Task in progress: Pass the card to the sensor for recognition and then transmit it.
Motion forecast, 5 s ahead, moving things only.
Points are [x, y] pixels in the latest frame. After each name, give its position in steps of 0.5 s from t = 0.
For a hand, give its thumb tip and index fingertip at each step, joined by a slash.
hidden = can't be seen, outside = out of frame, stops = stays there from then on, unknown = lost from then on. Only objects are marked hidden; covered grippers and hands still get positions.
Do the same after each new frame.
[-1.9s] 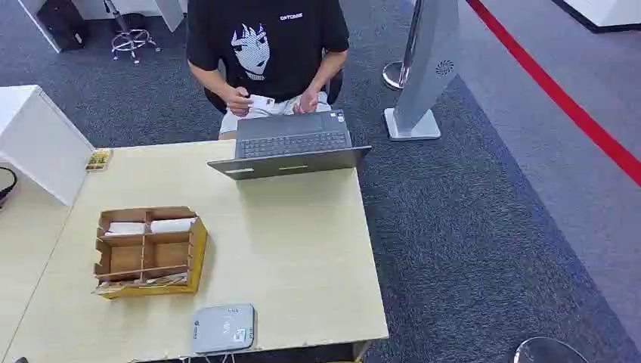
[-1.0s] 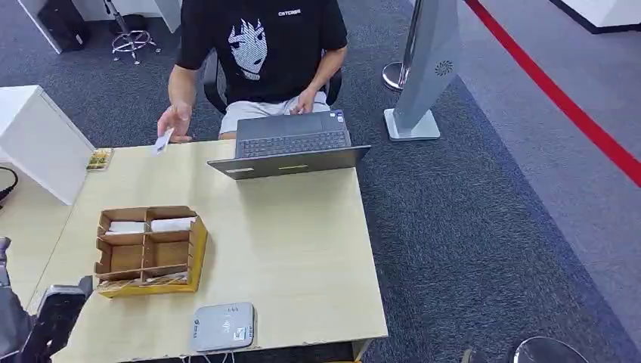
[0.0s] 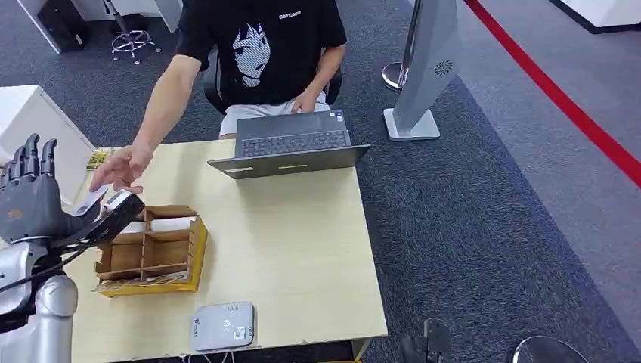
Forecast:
white ID card: [90, 202] [92, 148] [131, 174] [170, 221] [198, 265] [224, 287] [229, 292] [232, 294] [237, 296] [241, 296] [195, 251]
left robot hand: [97, 204]/[53, 140] [87, 148]/[82, 137] [130, 175]/[128, 167] [169, 225]/[167, 216] [202, 266]/[201, 257] [226, 289]/[224, 280] [231, 294]/[229, 285] [234, 296]/[233, 287] [238, 298]/[237, 289] [242, 298]/[240, 289] [192, 254]/[191, 246]
right robot hand: [407, 336]/[456, 361] [395, 330]/[448, 361] [415, 338]/[465, 361] outside outside outside outside outside outside outside outside
human hand on the left: [108, 180]/[92, 190] [104, 143]/[88, 139] [211, 110]/[211, 114] [264, 102]/[269, 108] [273, 104]/[279, 110] [272, 104]/[279, 111] [268, 105]/[274, 113] stops
human hand on the right: [293, 107]/[299, 114] [290, 106]/[296, 113] [290, 105]/[296, 112] [282, 104]/[282, 111] [280, 104]/[279, 111] [280, 104]/[279, 112] [279, 106]/[277, 113] stops

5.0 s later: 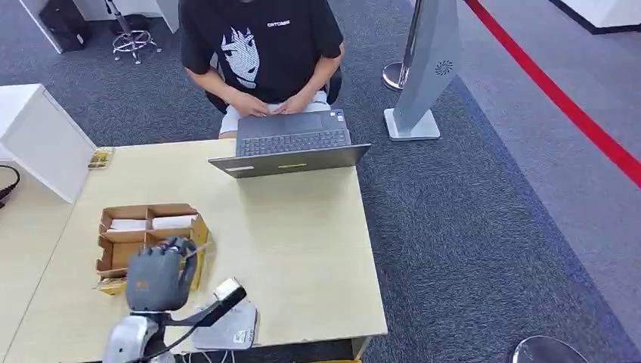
white ID card: [195, 251] [100, 190] [101, 189] [185, 120] [260, 85] hidden hidden hidden hidden hidden hidden
grey card reader: [224, 326] [224, 326] [224, 326] [224, 326] [224, 325] [224, 322] [223, 305] stops
left robot hand: [192, 254]/[191, 246] [101, 196]/[100, 187] [99, 195]/[98, 185] [123, 201]/[113, 160] [153, 226]/[143, 165] [178, 274]/[186, 216] [193, 304]/[212, 249] [193, 306]/[211, 251] [177, 302]/[191, 247] [165, 300]/[174, 246] [157, 302]/[160, 246]
human hand on the left: [266, 105]/[270, 114] [89, 165]/[109, 190] [99, 178]/[108, 188] [165, 125]/[164, 133] [212, 129]/[220, 139] [218, 226]/[230, 249] [218, 275]/[228, 298] [208, 278]/[213, 300] [210, 273]/[216, 300] [225, 234]/[230, 259] [250, 171]/[252, 192]
human hand on the right: [276, 107]/[274, 114] [291, 107]/[294, 114] [292, 106]/[294, 113] [286, 101]/[288, 109] [264, 85]/[266, 95] [275, 99]/[277, 106] [284, 107]/[286, 113] [286, 107]/[288, 113] [286, 107]/[288, 113] [286, 105]/[288, 112] [285, 102]/[288, 109]

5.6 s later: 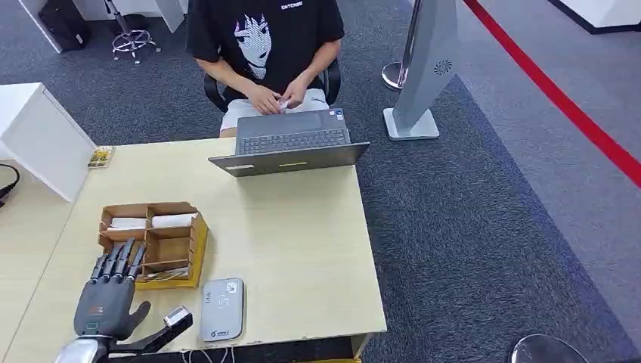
white ID card: [283, 101] [283, 101] [282, 101] [280, 100] [281, 101] [282, 102] [294, 105] [296, 104] [291, 104] stops
yellow printed card: [165, 274] [165, 274] [165, 274] [165, 274] [161, 274] [146, 264] [116, 216] [76, 152] [105, 134] [99, 153] [99, 156]
left robot hand: [147, 303]/[143, 246] [155, 301]/[151, 244] [161, 300]/[159, 243] [167, 300]/[165, 243] [164, 288]/[165, 258] [152, 268]/[152, 257] [123, 217]/[123, 207] [79, 156]/[77, 145] [83, 157]/[75, 123] [99, 177]/[61, 119] [80, 242]/[12, 228]
human hand on the left: [279, 95]/[278, 110] [279, 95]/[279, 110] [279, 94]/[279, 110] [277, 93]/[277, 110] [279, 93]/[279, 110] [268, 93]/[268, 109] [222, 92]/[223, 102] [117, 169]/[80, 149] [113, 134]/[99, 136] [102, 150]/[91, 147] [104, 159]/[90, 159]
human hand on the right: [283, 97]/[287, 106] [283, 97]/[287, 106] [281, 96]/[286, 105] [279, 96]/[285, 105] [279, 97]/[286, 105] [280, 98]/[288, 105] [292, 100]/[301, 106] stops

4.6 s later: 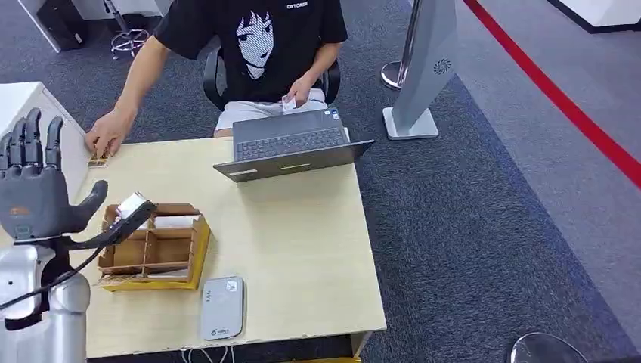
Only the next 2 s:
left robot hand: [102, 181]/[58, 118] [74, 257]/[0, 256] outside outside outside
human hand on the left: [100, 153]/[89, 149] [105, 160]/[90, 161] [228, 118]/[222, 127] [262, 106]/[256, 115] [269, 102]/[263, 109]

